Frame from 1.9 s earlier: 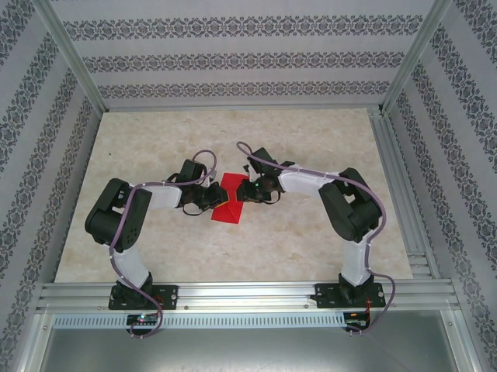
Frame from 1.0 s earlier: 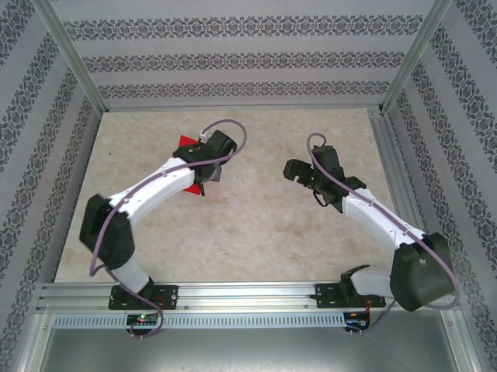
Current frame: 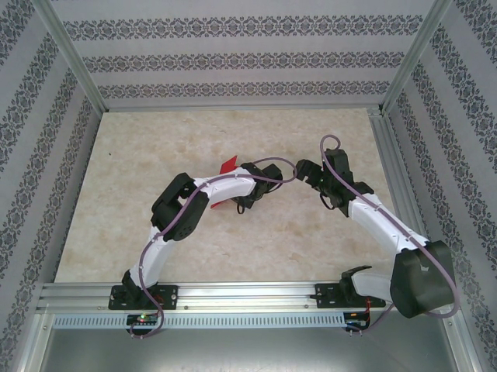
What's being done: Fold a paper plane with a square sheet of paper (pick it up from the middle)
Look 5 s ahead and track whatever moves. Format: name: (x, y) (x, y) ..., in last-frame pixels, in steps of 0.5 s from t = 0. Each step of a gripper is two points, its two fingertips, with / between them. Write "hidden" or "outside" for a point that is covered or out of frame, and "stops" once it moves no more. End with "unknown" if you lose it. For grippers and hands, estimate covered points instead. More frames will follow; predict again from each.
red sheet of paper: (226, 183) (227, 184) (229, 186) (229, 186) (230, 185) (235, 194) (236, 201) (236, 199) (235, 196) stops
robot's left gripper: (227, 192)/(235, 198) (235, 182)/(253, 188) (197, 194)/(215, 189) (196, 194)/(214, 187) (197, 193)/(219, 185) (225, 193)/(235, 189) (230, 195)/(236, 193) (230, 196)/(237, 193) (231, 196)/(236, 193) (228, 191)/(234, 189) (224, 197)/(229, 195)
robot's right gripper: (299, 168)/(320, 180) (277, 177)/(297, 186) (236, 195)/(250, 203) (228, 199)/(237, 205) (234, 202)/(234, 203) (242, 210)/(242, 210) (244, 215)/(249, 218) (246, 214)/(246, 215) (239, 204)/(239, 204) (235, 205)/(236, 205) (232, 203)/(233, 204)

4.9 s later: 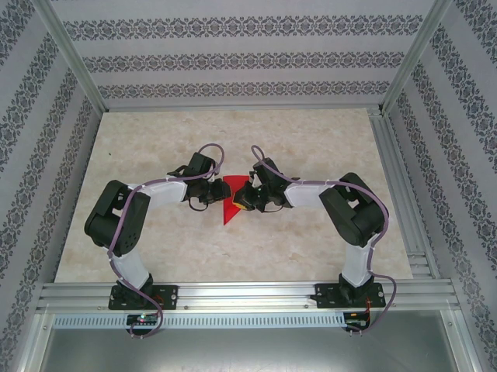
robot's left gripper: (225, 197)/(230, 195) (222, 196)/(226, 194) (217, 204)/(222, 202) (219, 211)/(224, 210) (223, 213)/(228, 212) (225, 214)/(228, 213) (225, 214)/(226, 214) (225, 214)/(226, 214) (225, 214)/(226, 214) (225, 214)/(226, 214) (219, 202)/(223, 200)

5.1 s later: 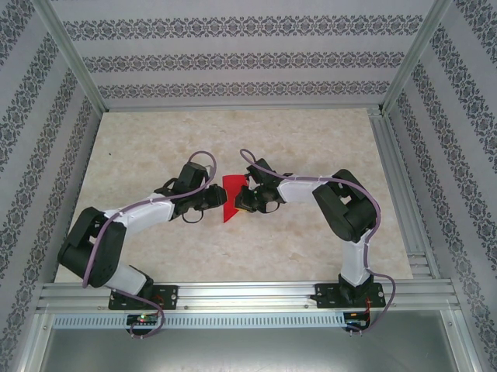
robot's left gripper: (222, 199)/(226, 198) (232, 212)/(234, 211) (232, 213)/(233, 212) (228, 219)/(230, 218) (229, 220)/(231, 219) (228, 222)/(230, 222) (224, 228)/(226, 227) (227, 216)/(229, 215) (222, 207)/(225, 206) (231, 210)/(233, 210) (230, 217)/(232, 216)

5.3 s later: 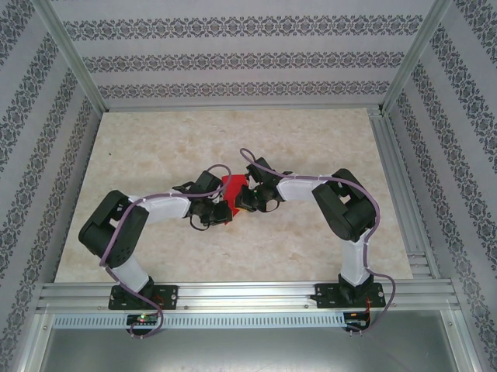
robot's right gripper: (236, 208)/(238, 209) (237, 208)/(238, 209) (236, 208)/(238, 209) (236, 208)/(238, 209) (235, 203)/(237, 203) (237, 206)/(237, 207) (252, 194)/(253, 194) (242, 195)/(243, 195) (239, 202)/(240, 202) stops

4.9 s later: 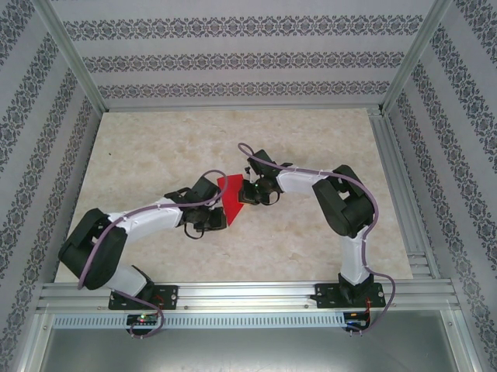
red sheet of paper: (232, 195) (233, 195) (234, 195) (238, 195) (245, 194) stops
robot's left gripper: (221, 227)/(224, 226) (216, 206)/(226, 204) (209, 205)/(226, 201) (207, 204)/(228, 199) (213, 204)/(231, 202) (230, 187)/(245, 194) (236, 189)/(245, 198) (235, 191)/(240, 195) (232, 188)/(235, 190) (230, 187)/(237, 190) (218, 182)/(231, 185)
robot's right gripper: (240, 202)/(241, 202) (235, 172)/(241, 174) (234, 179)/(240, 180) (239, 179)/(244, 179) (263, 194)/(274, 196) (261, 173)/(277, 180) (265, 171)/(281, 179) (267, 173)/(282, 182) (256, 185)/(267, 194) (246, 191)/(252, 197) (248, 194)/(249, 195)

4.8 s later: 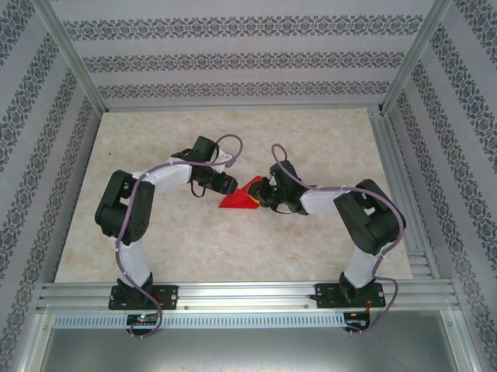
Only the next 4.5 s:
robot's left gripper: (225, 186)/(235, 189) (217, 183)/(232, 189) (230, 186)/(242, 198) (236, 192)/(246, 203) (237, 195)/(242, 200) (242, 193)/(243, 195) (246, 198)/(248, 199) (245, 200)/(246, 201) (245, 199)/(246, 199) (247, 196)/(248, 196)
robot's right gripper: (247, 193)/(250, 196) (251, 197)/(252, 197) (249, 190)/(250, 192) (244, 187)/(247, 190) (246, 189)/(249, 193) (261, 180)/(266, 187) (265, 189)/(270, 193) (261, 193)/(266, 196) (263, 196)/(267, 199) (260, 187)/(266, 191)

